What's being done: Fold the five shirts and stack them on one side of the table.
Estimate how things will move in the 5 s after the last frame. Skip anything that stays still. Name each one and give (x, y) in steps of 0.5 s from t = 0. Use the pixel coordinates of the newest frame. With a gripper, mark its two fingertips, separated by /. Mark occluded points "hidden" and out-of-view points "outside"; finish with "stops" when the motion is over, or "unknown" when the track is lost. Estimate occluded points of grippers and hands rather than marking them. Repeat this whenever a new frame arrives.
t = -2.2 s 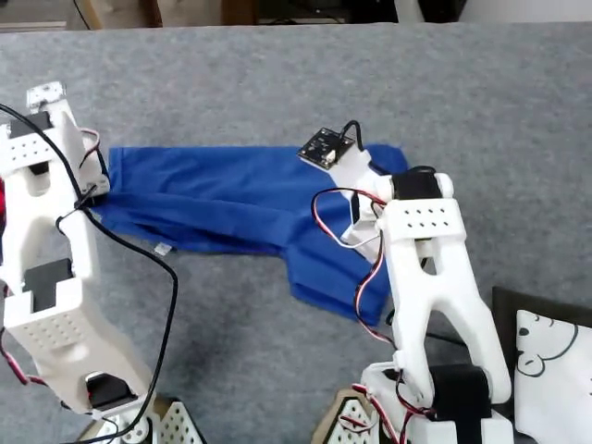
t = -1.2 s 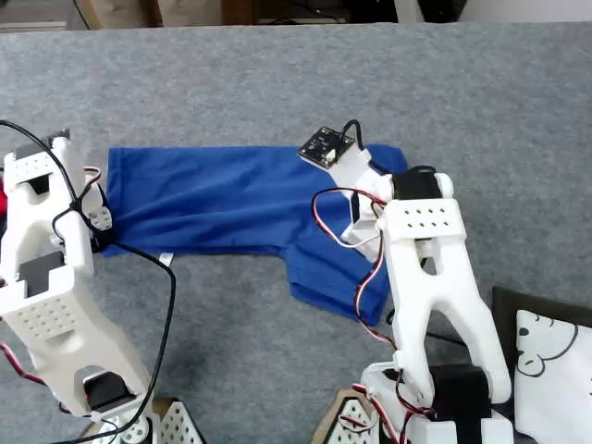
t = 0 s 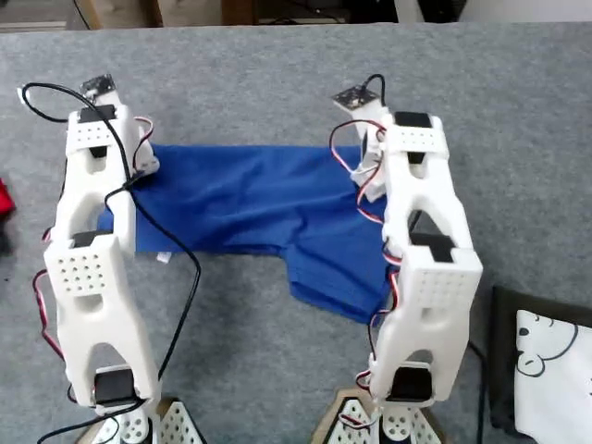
blue shirt: (270, 214) (270, 195) stops
left gripper: (136, 187)/(142, 185) (135, 163)/(142, 161) (128, 137)/(149, 118) (124, 177)/(139, 163) (121, 211)/(132, 201) (122, 216)/(132, 208) stops
right gripper: (374, 201)/(381, 196) (374, 191)/(381, 187) (353, 194)/(364, 186) (336, 253)/(349, 238) (323, 300)/(338, 278) (321, 299)/(339, 275) (321, 295)/(333, 279) (323, 269)/(331, 260) (326, 231)/(333, 223) (325, 193)/(332, 185) (329, 187)/(339, 177)

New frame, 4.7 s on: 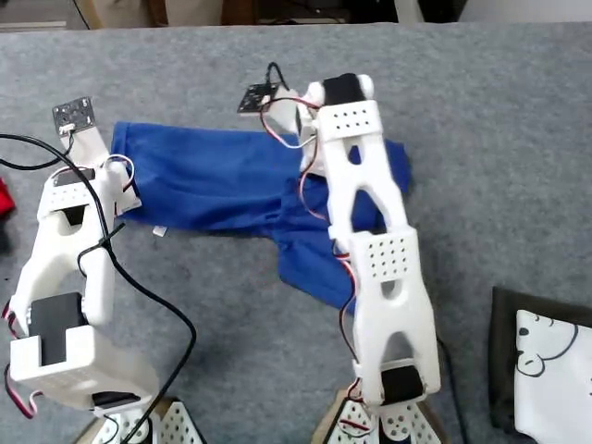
blue shirt: (270, 198) (270, 198) (270, 198) (270, 198) (270, 198) (270, 199) (268, 201) (254, 184) stops
right gripper: (325, 178)/(332, 170) (332, 193)/(343, 181) (324, 263)/(344, 239) (320, 298)/(344, 270) (322, 303)/(338, 281) (320, 294)/(327, 286) (324, 267)/(330, 260) (325, 202)/(331, 195) (318, 170)/(326, 165) (317, 165)/(336, 155) (290, 198)/(304, 188)

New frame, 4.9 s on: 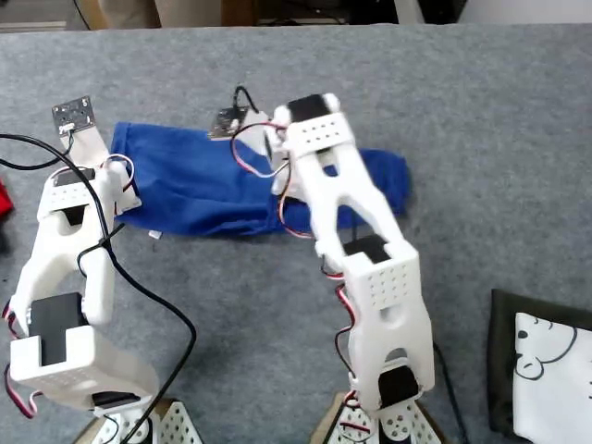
blue shirt: (250, 183) (250, 183) (250, 183) (250, 183) (250, 183) (250, 183) (250, 183) (252, 182) (259, 180) (298, 178) (322, 176)
left gripper: (122, 216)/(132, 208) (122, 216)/(132, 208) (122, 216)/(132, 208) (121, 216)/(131, 208) (74, 176)/(118, 150) (78, 171)/(126, 155) (92, 182)/(136, 176) (111, 187)/(124, 187) (135, 168)/(143, 168) (240, 151)/(247, 153) (325, 165)/(331, 168)
right gripper: (292, 199)/(307, 189) (289, 192)/(300, 182) (326, 169)/(337, 158) (343, 179)/(352, 168) (377, 140)/(386, 132) (388, 130)/(398, 123) (398, 129)/(407, 122) (400, 129)/(409, 122) (448, 113)/(457, 108) (511, 128)/(521, 125) (525, 130)/(536, 127)

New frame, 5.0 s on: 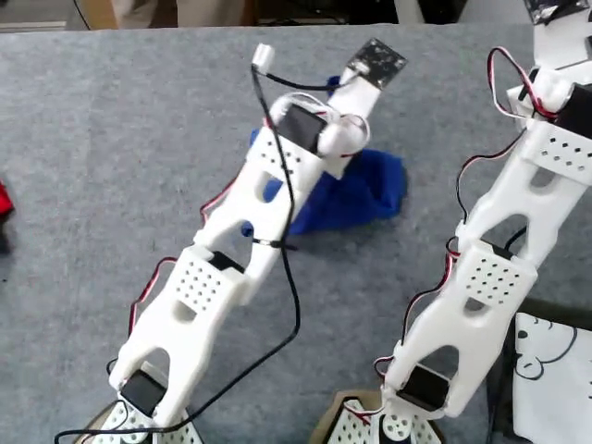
blue shirt: (322, 176) (324, 178) (321, 187) (321, 188) (320, 188) (320, 189) (320, 189) (320, 189) (320, 189) (321, 189) (327, 186)
left gripper: (325, 165)/(331, 168) (333, 173)/(340, 176) (312, 151)/(355, 135) (292, 154)/(323, 143) (271, 157)/(291, 150) (255, 160)/(265, 156) (254, 159)/(266, 154) (246, 157)/(272, 149) (242, 171)/(279, 165) (256, 181)/(275, 179) (273, 183)/(281, 183)
right gripper: (525, 130)/(536, 127) (525, 130)/(536, 127) (515, 129)/(525, 126) (463, 167)/(473, 162) (411, 205)/(420, 199) (374, 232)/(382, 224) (386, 212)/(396, 203) (381, 197)/(398, 185) (379, 189)/(405, 179) (375, 191)/(391, 186) (381, 187)/(390, 185)

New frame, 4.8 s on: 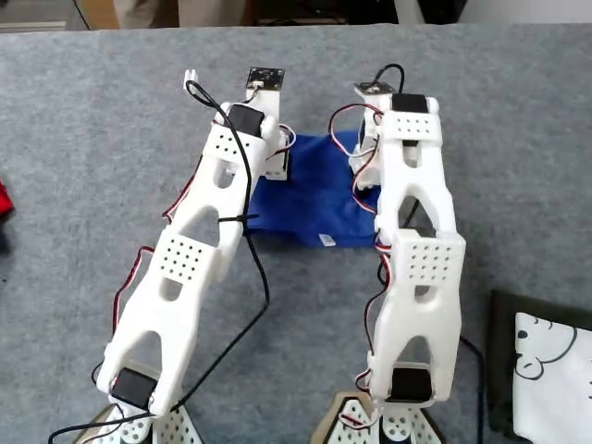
blue shirt: (321, 190) (337, 180) (353, 170) (481, 248) (542, 311) (575, 358) (574, 367) (569, 370) stops
left gripper: (265, 188)/(273, 188) (284, 176)/(293, 176) (304, 165)/(313, 164) (418, 249)/(425, 250) (474, 314)/(481, 316) (504, 357)/(515, 364) (490, 338)/(524, 354) (427, 279)/(483, 274) (211, 234)/(251, 222) (39, 197)/(65, 180) outside
right gripper: (373, 192)/(382, 190) (393, 179)/(402, 178) (413, 166)/(422, 166) (551, 275)/(559, 277) outside outside outside outside outside (403, 246)/(415, 237) (376, 244)/(386, 235)

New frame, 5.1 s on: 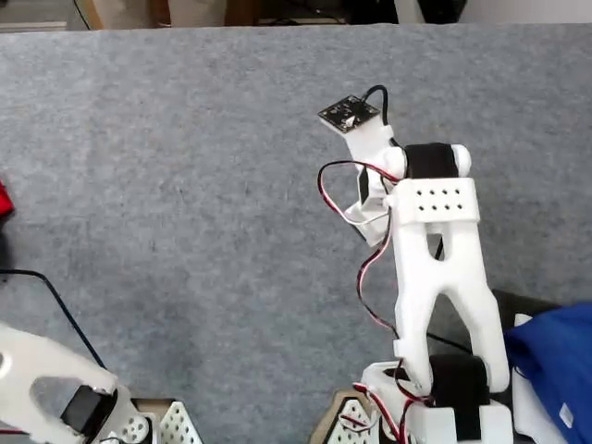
teal shirt: hidden hidden (23, 185) (54, 190) (93, 195) (136, 204) (184, 217) (233, 229) (276, 255) (298, 282) (298, 282)
left gripper: outside outside (37, 151)/(46, 146) (42, 175)/(66, 160) (48, 204)/(90, 177) (87, 232)/(134, 203) (177, 258)/(209, 241) (266, 283)/(283, 280) (303, 293)/(332, 291) (188, 275)/(251, 247) (31, 277)/(97, 233)
right gripper: (370, 243)/(380, 235) (370, 243)/(380, 235) (370, 243)/(380, 235) (381, 242)/(391, 234) (394, 241)/(404, 233) (411, 240)/(421, 233) (432, 240)/(442, 234) (453, 240)/(464, 235) (465, 238)/(476, 234) (398, 236)/(410, 229) (260, 249)/(272, 236)

